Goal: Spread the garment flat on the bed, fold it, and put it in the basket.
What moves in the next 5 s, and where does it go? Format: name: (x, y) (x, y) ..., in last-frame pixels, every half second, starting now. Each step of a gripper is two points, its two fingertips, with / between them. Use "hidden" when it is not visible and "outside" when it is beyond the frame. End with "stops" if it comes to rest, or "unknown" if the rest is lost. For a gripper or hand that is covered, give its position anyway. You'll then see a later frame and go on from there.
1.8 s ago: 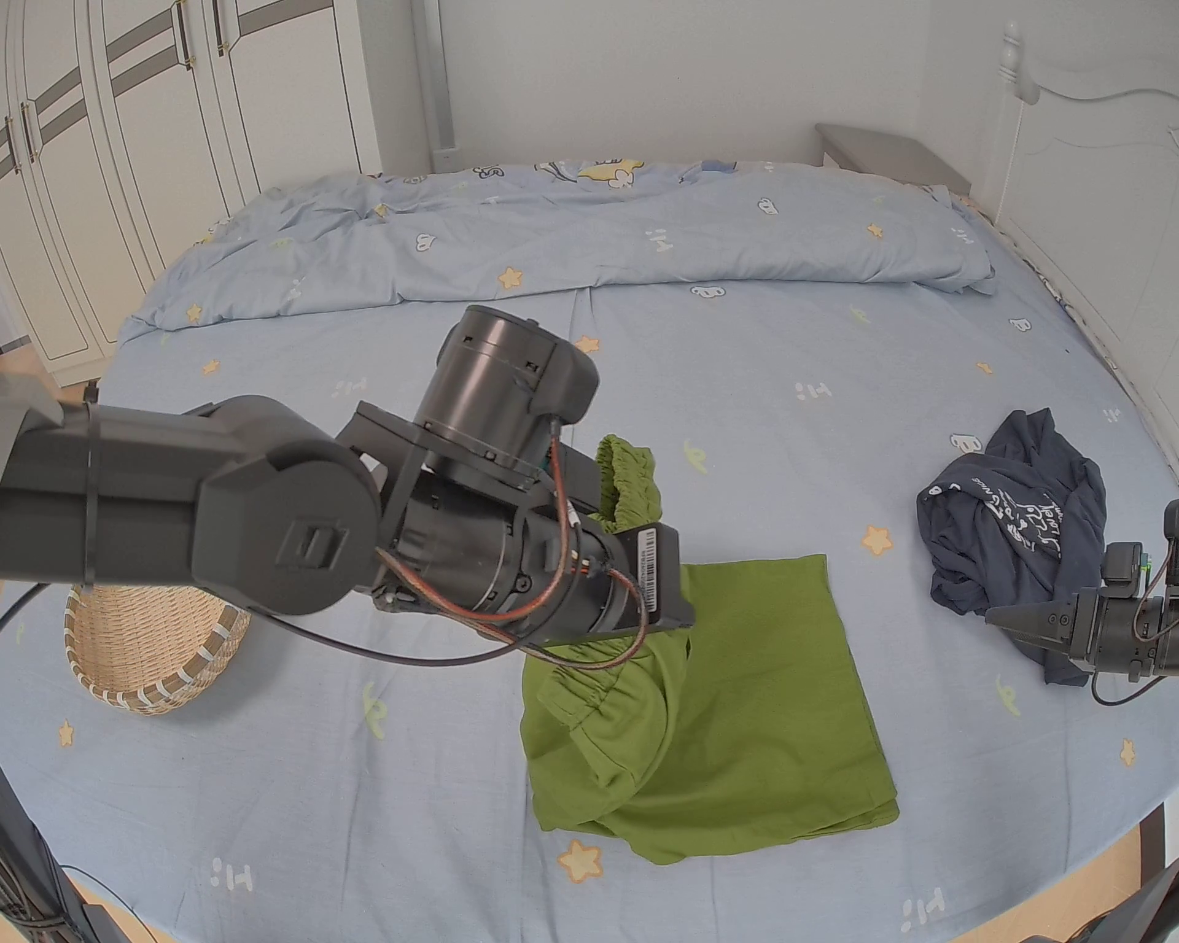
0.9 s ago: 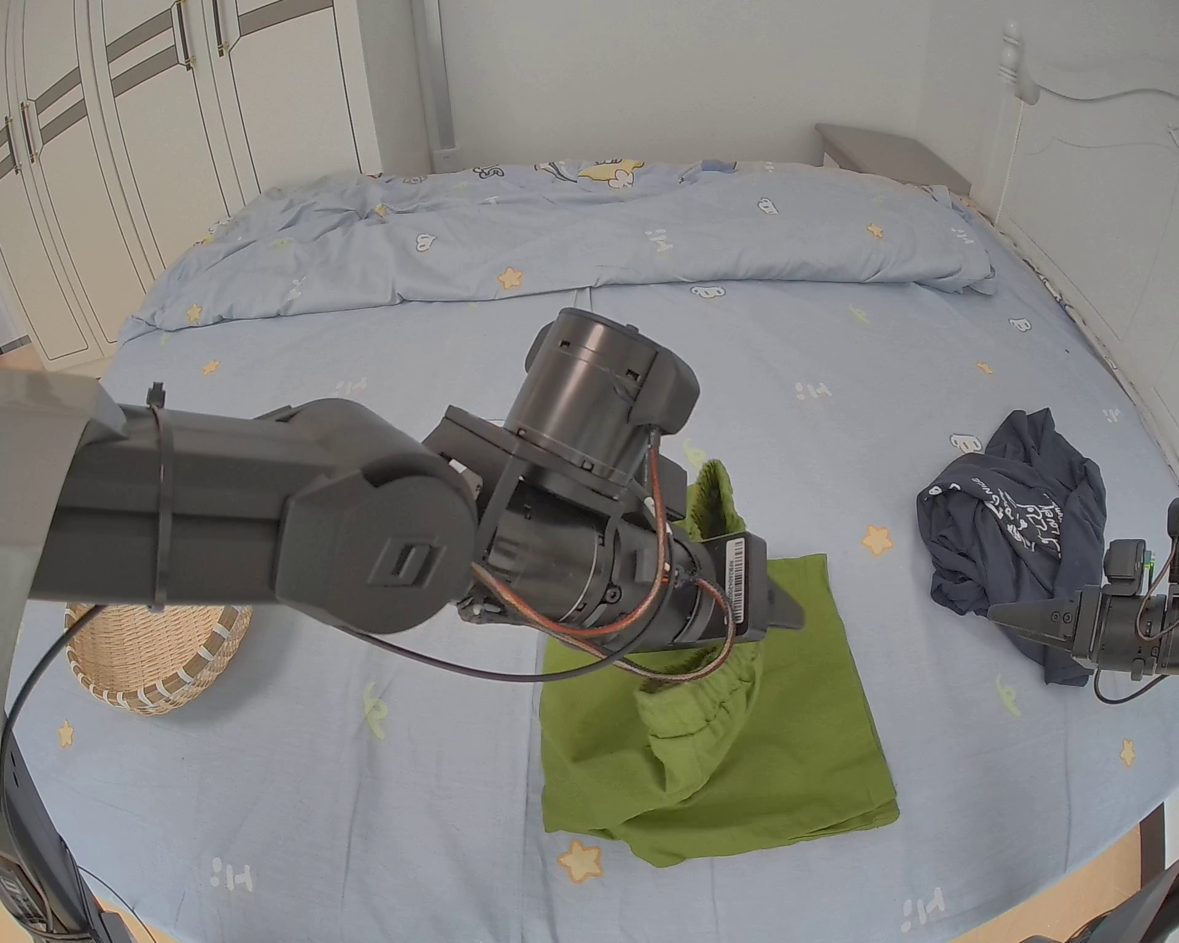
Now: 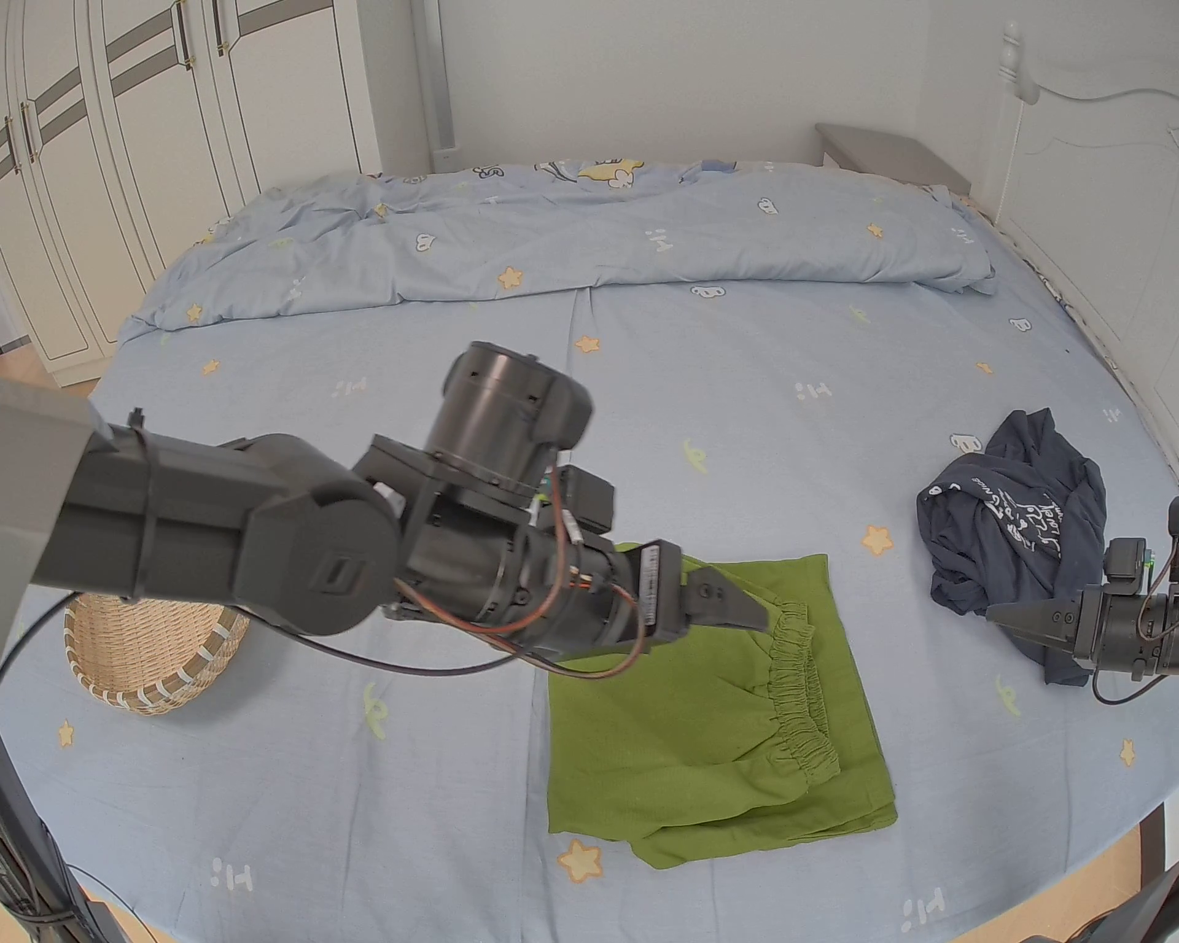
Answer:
robot's left gripper: (647, 632)/(758, 609) (426, 535)/(495, 486) (368, 503)/(417, 450) (367, 504)/(416, 450) (366, 503)/(414, 450) (366, 503)/(414, 449) (370, 507)/(420, 455) (390, 528)/(445, 481) (517, 575)/(584, 551) (575, 719)/(657, 713) (609, 742)/(693, 740)
robot's right gripper: (986, 614)/(1011, 627) (872, 643)/(892, 649) (761, 663)/(800, 670) (776, 658)/(815, 669) (753, 689)/(791, 693) (785, 686)/(790, 686) (839, 669)/(844, 670) (839, 673)/(869, 680) (906, 640)/(935, 655) (991, 576)/(1016, 601) (995, 574)/(1019, 598)

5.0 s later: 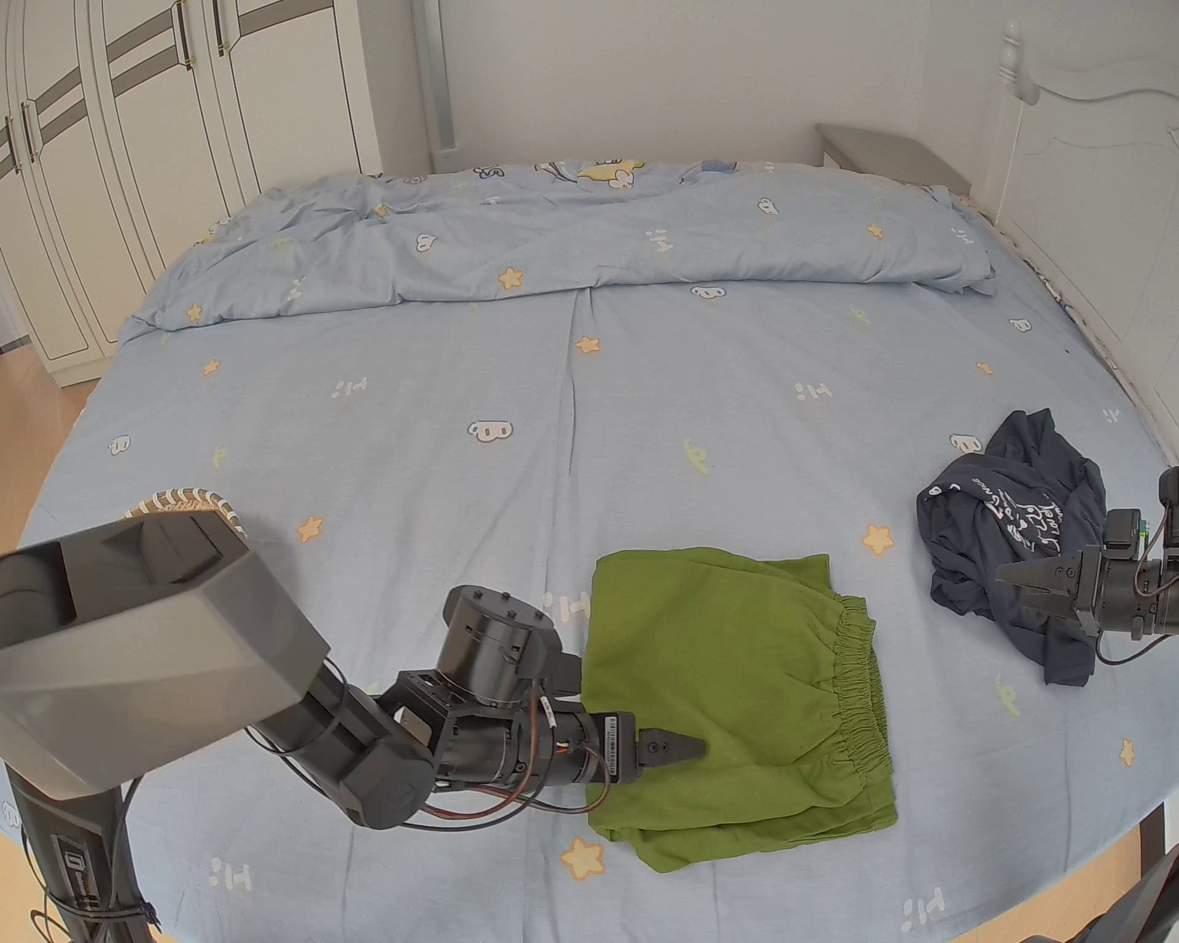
green shorts: (733, 707) (738, 705) (735, 698) (683, 683) (572, 662) (537, 650) (523, 646) (525, 651) (523, 644) (516, 626) (506, 617)
round wicker basket: (158, 602) (158, 602) (158, 602) (158, 602) (158, 602) (156, 602) (179, 609) (230, 619) (272, 609) (304, 587) (316, 585)
robot's left gripper: (609, 742)/(693, 740) (637, 734)/(714, 723) (658, 703)/(664, 702) (610, 685)/(617, 684) (502, 639)/(508, 639) (481, 617)/(487, 617) (477, 612)/(483, 612) (478, 616)/(485, 616) (483, 611)/(490, 612) (483, 598)/(489, 599) (477, 594)/(483, 595)
robot's right gripper: (995, 574)/(1019, 598) (994, 576)/(1017, 600) (993, 576)/(1017, 601) (993, 571)/(1016, 594) (967, 583)/(990, 598) (966, 586)/(988, 600) stops

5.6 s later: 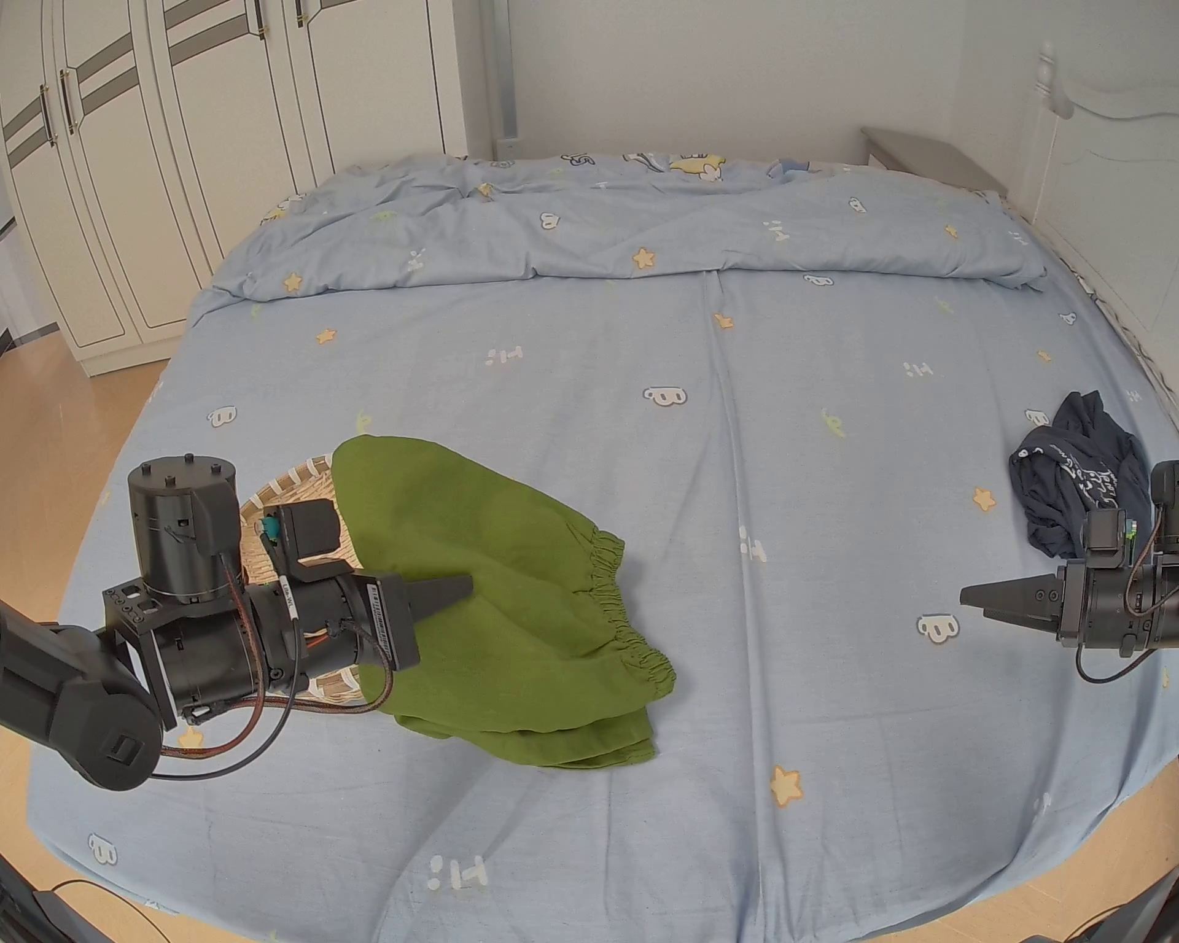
green shorts: (494, 606) (515, 607) (536, 530) (520, 404) (433, 409) (391, 484) (351, 537) (340, 579) (328, 586) (317, 593) (320, 592)
round wicker basket: (330, 582) (348, 587) (348, 587) (348, 587) (348, 587) (339, 595) (308, 611) (307, 615) (294, 618) stops
robot's left gripper: (455, 571)/(461, 571) (490, 580)/(497, 583) (533, 454)/(541, 455) (472, 266)/(479, 264) (399, 320)/(404, 318) (330, 415)/(334, 413) (279, 507)/(283, 505) (266, 606)/(269, 605) (267, 640)/(271, 639) (276, 662)/(280, 661) (252, 664)/(308, 651)

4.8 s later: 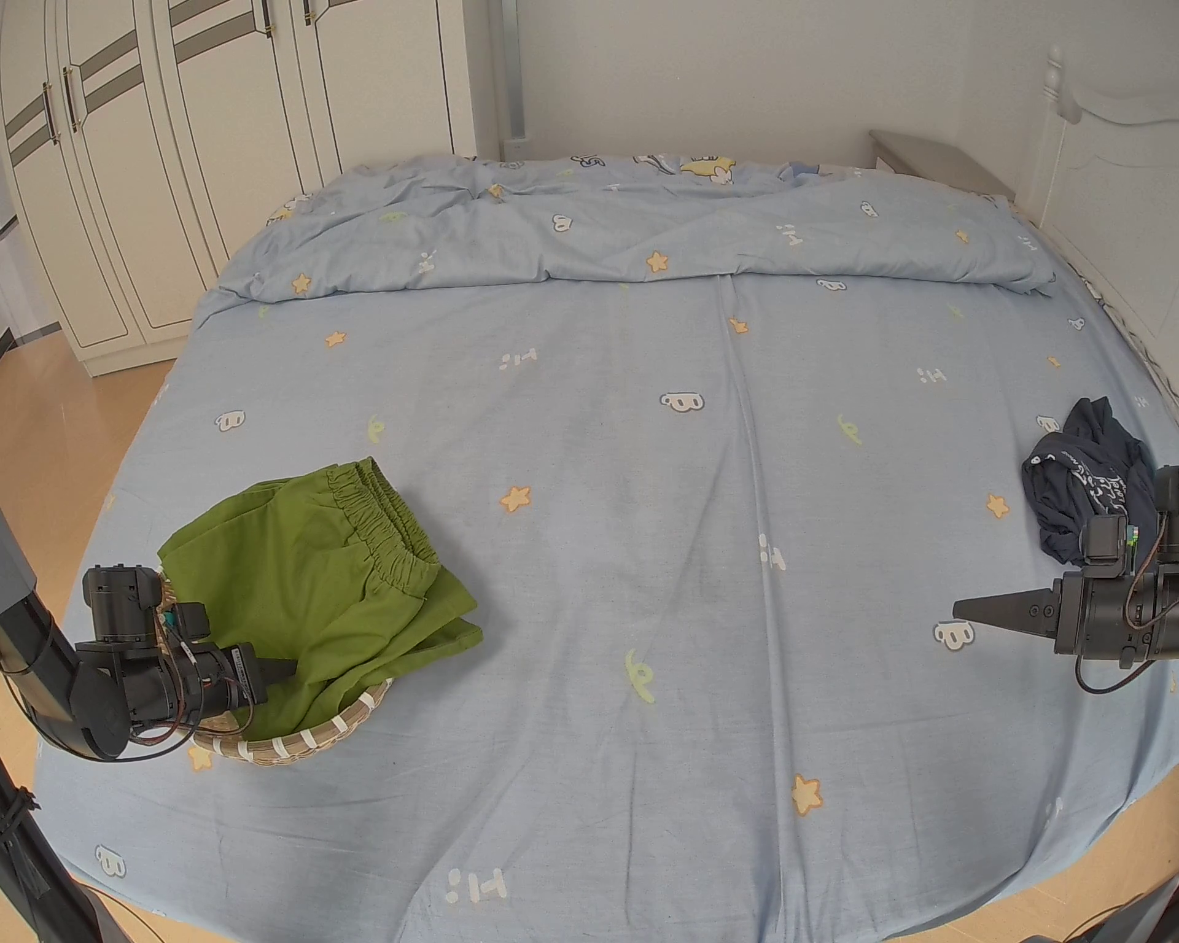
round wicker basket: (297, 632) (278, 617) (274, 609) (269, 602) stops
robot's left gripper: (270, 665)/(291, 660) (232, 635)/(289, 621) (206, 597)/(263, 583) (187, 580)/(243, 563) (160, 553)/(215, 535) (218, 585)/(277, 576) (217, 607)/(277, 631) (136, 770)/(191, 849) (86, 800)/(166, 871) (59, 791)/(144, 837) (50, 790)/(131, 832)
robot's right gripper: (952, 609)/(979, 614) (952, 609)/(979, 614) (953, 608)/(980, 614) (954, 608)/(981, 614) (954, 608)/(980, 614) (958, 607)/(983, 610) (1015, 683)/(1022, 642) (1095, 898)/(1108, 788) (1064, 902)/(1109, 817) (1102, 821)/(1157, 779) (1118, 796)/outside

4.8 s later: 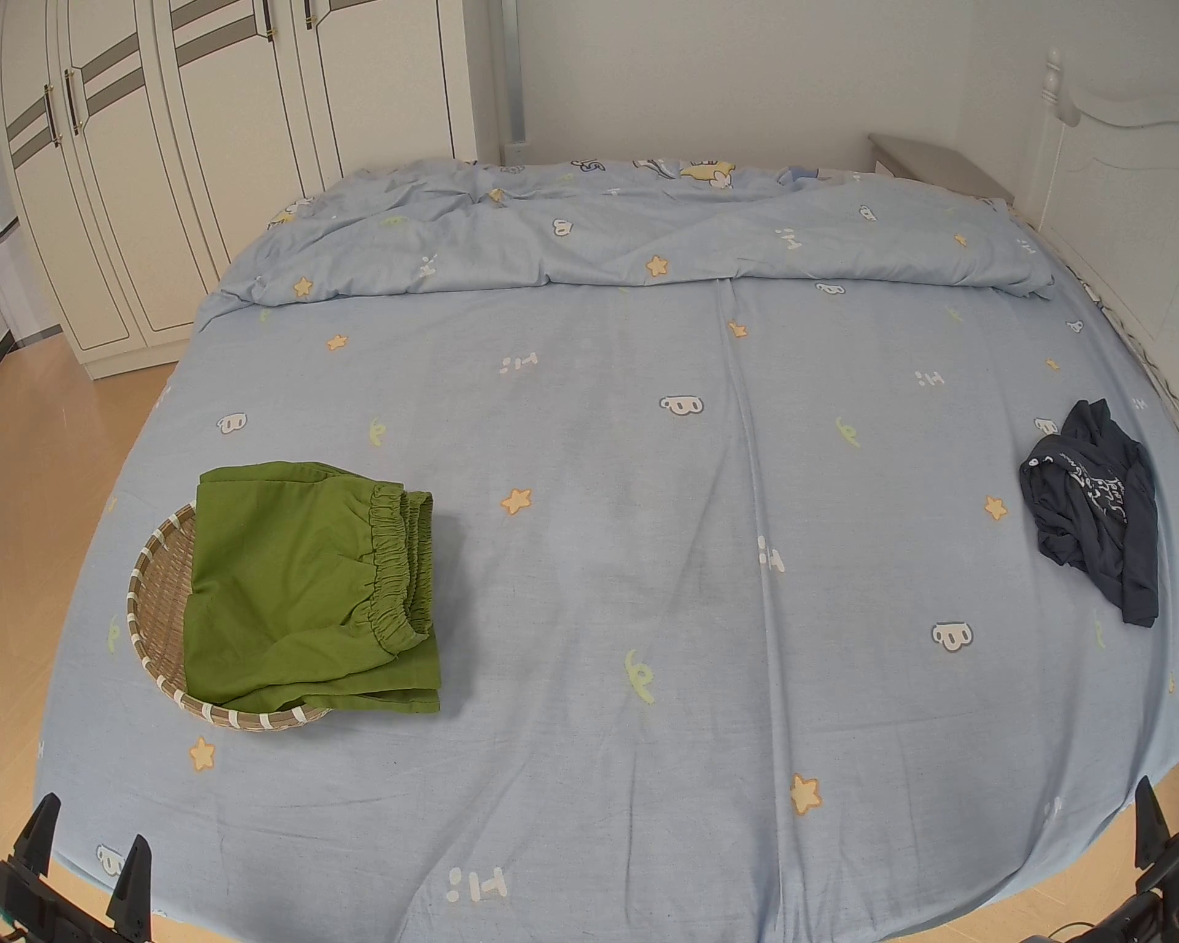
green shorts: (309, 589) (309, 589) (309, 589) (303, 565) (297, 540) (254, 529) (193, 527) (151, 531) (143, 539) (153, 542) (176, 554)
round wicker basket: (265, 604) (265, 604) (265, 604) (260, 581) (255, 558) (215, 546) (157, 542) (118, 543) (111, 550) (121, 554) (143, 566)
robot's right gripper: (1138, 783)/outside (1133, 770)/outside (1106, 794)/(1170, 746) stops

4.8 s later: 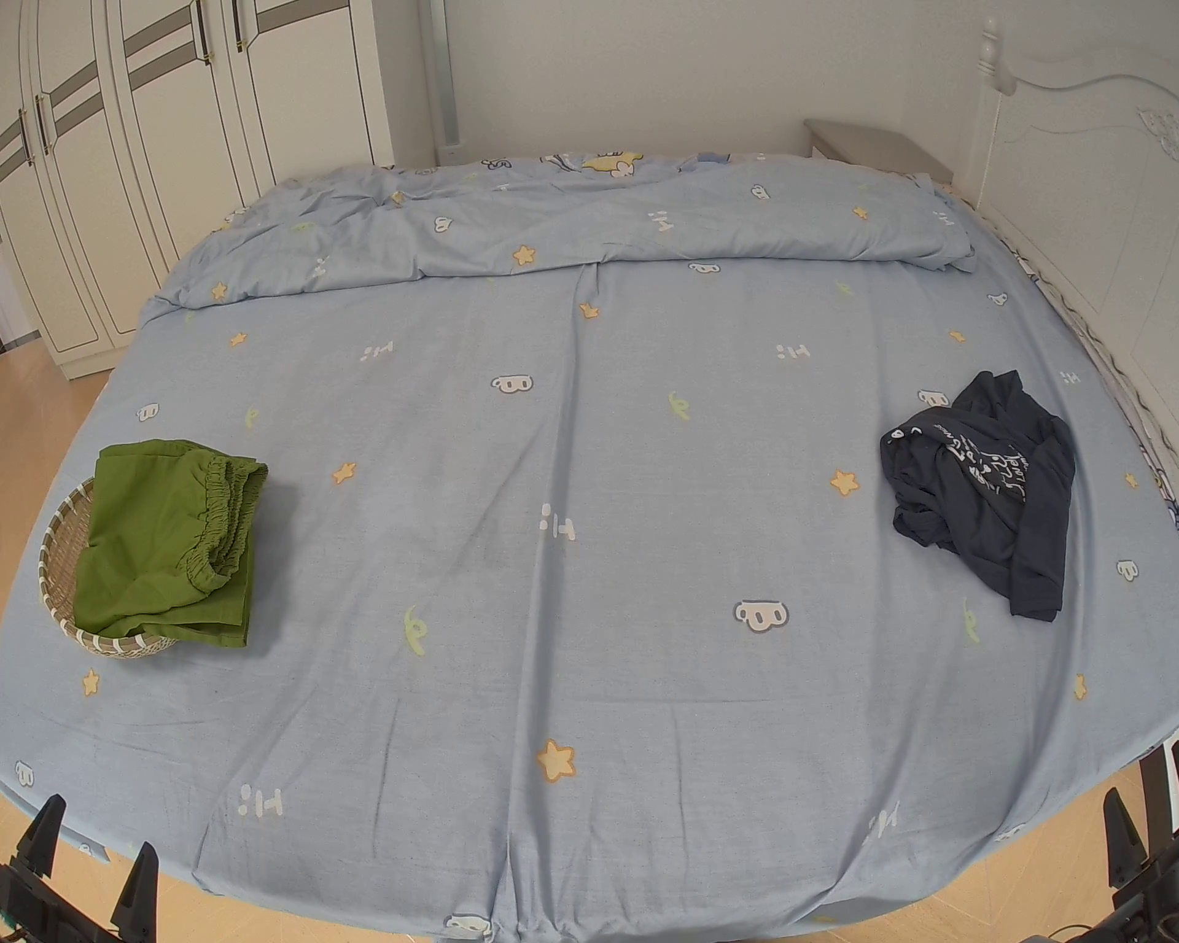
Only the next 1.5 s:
green shorts: (168, 543) (188, 571) (203, 591) (203, 591)
round wicker basket: (135, 556) (155, 580) (173, 599) (171, 599)

